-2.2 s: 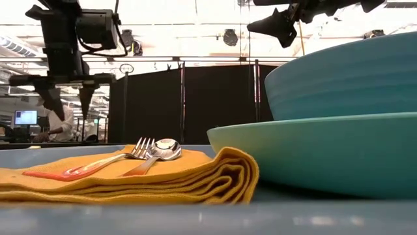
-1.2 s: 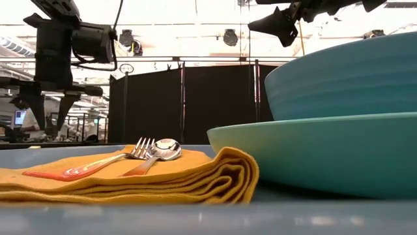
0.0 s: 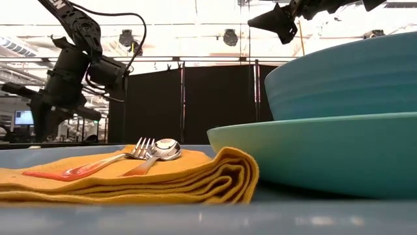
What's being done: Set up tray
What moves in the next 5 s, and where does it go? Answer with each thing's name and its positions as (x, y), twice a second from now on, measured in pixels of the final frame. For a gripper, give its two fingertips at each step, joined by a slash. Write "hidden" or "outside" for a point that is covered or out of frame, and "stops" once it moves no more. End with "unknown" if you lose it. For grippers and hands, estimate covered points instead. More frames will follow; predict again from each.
knife with yellow handle: (35, 148) (35, 148) (37, 147) (51, 147) hidden hidden hidden hidden hidden hidden hidden
robot's left gripper: (35, 140)/(36, 140) (25, 125)/(25, 126) (0, 135)/(0, 136) (31, 156)/(31, 156) (108, 144)/(108, 144) (125, 130)/(125, 130) (129, 120)/(130, 120) (146, 75)/(147, 74) (132, 42)/(132, 42) (111, 11)/(111, 11) (86, 14)/(83, 11)
robot's right gripper: outside/(247, 21) outside/(246, 19) outside/(246, 19) outside/(246, 19) outside/(246, 20) outside/(247, 23) outside/(247, 23) outside/(246, 23) outside/(245, 23) (216, 16)/(210, 32) (188, 31)/(184, 42)

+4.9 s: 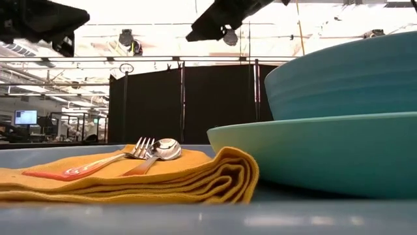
robot's left gripper: (89, 13)/(86, 10) outside outside outside outside (99, 49)/(99, 48) (121, 87)/(121, 87) (121, 116)/(125, 115) (102, 138)/(117, 137) (102, 156)/(118, 157) (119, 154)/(122, 154)
robot's right gripper: (192, 29)/(188, 39) (177, 62)/(177, 69) (155, 78)/(155, 80) (140, 96)/(141, 97) (129, 84)/(132, 87) (134, 27)/(134, 37) (181, 2)/(180, 14) outside/(196, 11) outside/(198, 10) stops

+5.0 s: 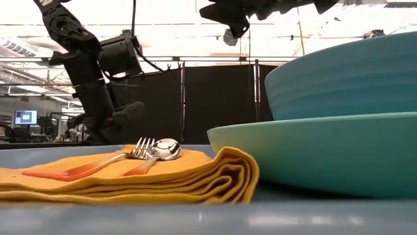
robot's left gripper: (119, 154)/(122, 154) (148, 163)/(152, 162) (183, 155)/(185, 155) (192, 137)/(195, 137) (187, 122)/(189, 122) (174, 85)/(174, 84) (135, 45)/(135, 45) (133, 46)/(131, 44) (132, 48)/(131, 46) (131, 50)/(129, 48) (130, 52)/(128, 49)
robot's right gripper: outside/(199, 12) outside/(200, 14) (207, 2)/(202, 18) (215, 10)/(207, 25) (218, 24)/(211, 37) (222, 51)/(218, 61) (214, 58)/(211, 64) (205, 104)/(203, 106) (200, 126)/(199, 128) (199, 132)/(197, 134) (205, 152)/(203, 152)

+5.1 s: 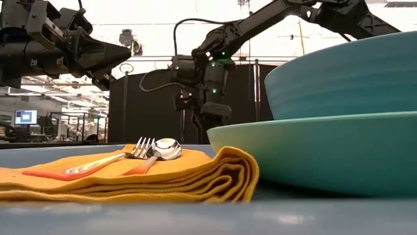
knife with yellow handle: hidden hidden hidden hidden (188, 129) (182, 103) (194, 89) (199, 89) (197, 79) (192, 70) (186, 63)
robot's left gripper: (130, 52)/(128, 50) (129, 55)/(127, 53) (127, 55)/(125, 52) (130, 63)/(128, 61) (129, 64)/(127, 61) (137, 74)/(137, 73) (140, 73)/(140, 72) stops
robot's right gripper: (206, 153)/(203, 152) (202, 159)/(200, 158) (202, 163)/(201, 163) (198, 145)/(198, 145) (199, 132)/(201, 132) (187, 106)/(190, 107) (197, 91)/(200, 93) (200, 94)/(204, 95) (189, 91)/(194, 93) (188, 72)/(194, 76) (178, 79)/(186, 84)

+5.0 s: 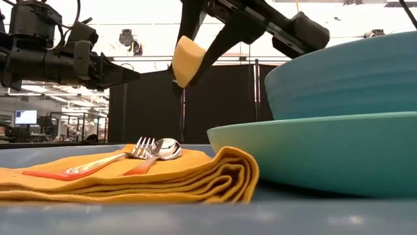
knife with yellow handle: (186, 63) (185, 68) (199, 93) (171, 82) (199, 98) (191, 128) (170, 161) stops
robot's right gripper: (178, 79)/(186, 84) (172, 87)/(181, 93) (191, 115)/(201, 120) (149, 91)/(158, 97) (199, 122)/(209, 126) (186, 118)/(195, 123) (174, 112)/(193, 122) (164, 106)/(170, 110) (155, 51)/(155, 51) outside outside

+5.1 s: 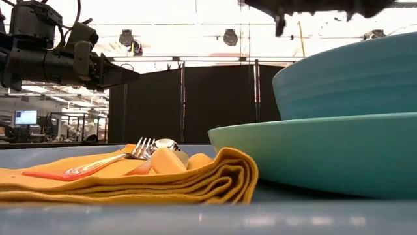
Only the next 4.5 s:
robot's right gripper: outside (272, 42)/(272, 42) (296, 70)/(296, 70) (299, 79)/(299, 79) (299, 84)/(299, 84) stops

